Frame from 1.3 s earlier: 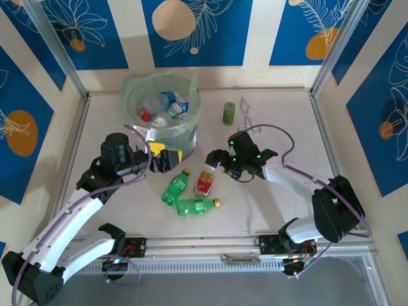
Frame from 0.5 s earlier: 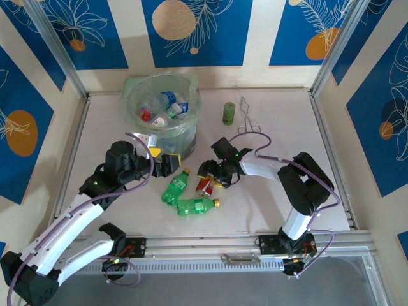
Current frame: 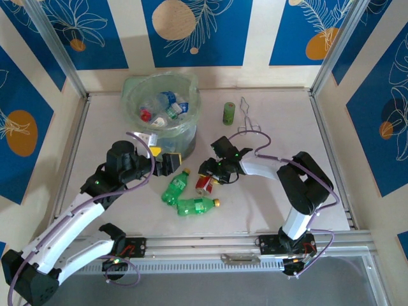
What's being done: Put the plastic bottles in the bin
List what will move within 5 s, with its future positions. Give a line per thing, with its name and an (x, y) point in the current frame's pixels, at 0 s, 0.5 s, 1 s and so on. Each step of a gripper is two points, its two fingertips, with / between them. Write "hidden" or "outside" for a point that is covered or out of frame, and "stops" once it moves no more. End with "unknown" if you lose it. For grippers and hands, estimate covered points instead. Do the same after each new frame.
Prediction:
orange bottle with red label: (206, 182) (210, 163) (214, 143) (217, 127) (215, 123) (213, 118) (209, 114) (196, 107) (184, 101) (175, 97) (181, 103)
robot's left gripper: (161, 149)/(180, 155) (177, 148)/(196, 155) (199, 135)/(218, 147) (207, 132)/(225, 145) (214, 131)/(225, 140) (214, 130)/(225, 139) (201, 112)/(213, 120) (154, 86)/(168, 90) (161, 95)/(174, 97) (168, 104)/(183, 105) (155, 101)/(177, 103)
robot's right gripper: (203, 174)/(213, 179) (215, 143)/(223, 148) (218, 120)/(226, 123) (215, 120)/(222, 123) (214, 120)/(222, 122) (222, 115)/(232, 121) (241, 115)/(250, 123) (237, 117)/(246, 125) (236, 116)/(245, 125) (236, 117)/(245, 126) (231, 120)/(240, 129)

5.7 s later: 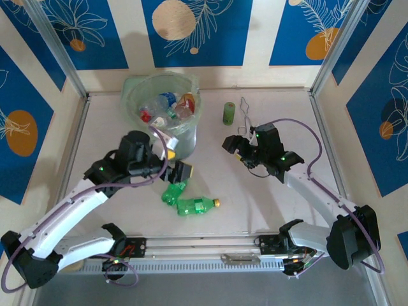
green bottle with yellow cap: (197, 206) (197, 206) (197, 206) (197, 206) (198, 202) (206, 176) (201, 122) (178, 87) (171, 89) (165, 92) (165, 99)
robot's left gripper: (175, 155)/(192, 166) (185, 184)/(200, 201) (187, 197)/(199, 216) (186, 200)/(197, 218) (188, 202)/(195, 214) (203, 180)/(211, 191) (197, 115)/(209, 124) (154, 89)/(167, 93) (154, 93)/(166, 97) (152, 98)/(171, 103) (149, 94)/(172, 100)
robot's right gripper: (225, 145)/(237, 155) (228, 152)/(244, 165) (231, 154)/(247, 167) (233, 154)/(248, 168) (234, 154)/(248, 168) (233, 152)/(247, 166) (232, 149)/(245, 162) stops

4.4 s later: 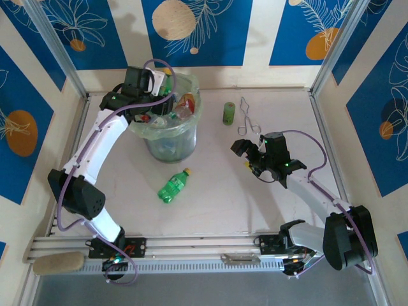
green bottle with yellow cap: (165, 91) (165, 98) (165, 104) (165, 108) stops
green bottle with yellow cap: (173, 186) (173, 186) (173, 186) (174, 186) (174, 187) (175, 187) (178, 185) (195, 166) (204, 133) (171, 81) (136, 77)
robot's left gripper: (154, 99)/(169, 103) (150, 94)/(172, 100) (155, 117)/(176, 126) (174, 167)/(192, 180) (159, 181)/(180, 190) (161, 183)/(180, 193) (170, 186)/(181, 192) (186, 171)/(197, 178) (199, 138)/(210, 147) (167, 88)/(182, 94) (128, 85)/(143, 87)
robot's right gripper: (233, 148)/(246, 162) (233, 149)/(245, 163) (228, 150)/(241, 163) (222, 149)/(236, 162) (222, 149)/(235, 162) (222, 149)/(235, 162) (222, 149)/(235, 162) (225, 149)/(238, 163) (226, 148)/(239, 162) (228, 148)/(241, 162) (230, 148)/(242, 162)

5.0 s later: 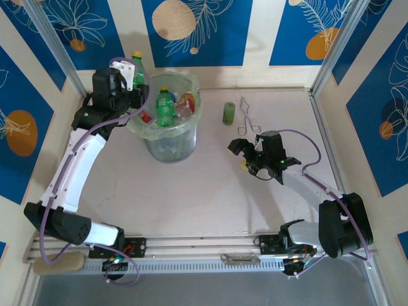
green bottle with yellow cap: (136, 77) (137, 85) (138, 94) (138, 98) (138, 98) (142, 94) stops
robot's left gripper: (128, 85)/(143, 87) (135, 96)/(149, 98) (133, 97)/(154, 99) (122, 89)/(148, 91) (126, 103)/(151, 103) (139, 97)/(161, 95) (126, 94)/(150, 93) (90, 131)/(114, 122) (96, 155)/(118, 146) (103, 154)/(125, 147) (108, 151)/(130, 148)
robot's right gripper: (230, 148)/(242, 162) (230, 148)/(242, 162) (230, 148)/(242, 162) (230, 148)/(242, 162) (230, 148)/(242, 162) (230, 148)/(242, 162) (237, 143)/(251, 156) (264, 135)/(284, 142) (263, 133)/(285, 136) (262, 140)/(282, 142) (261, 142)/(282, 143)

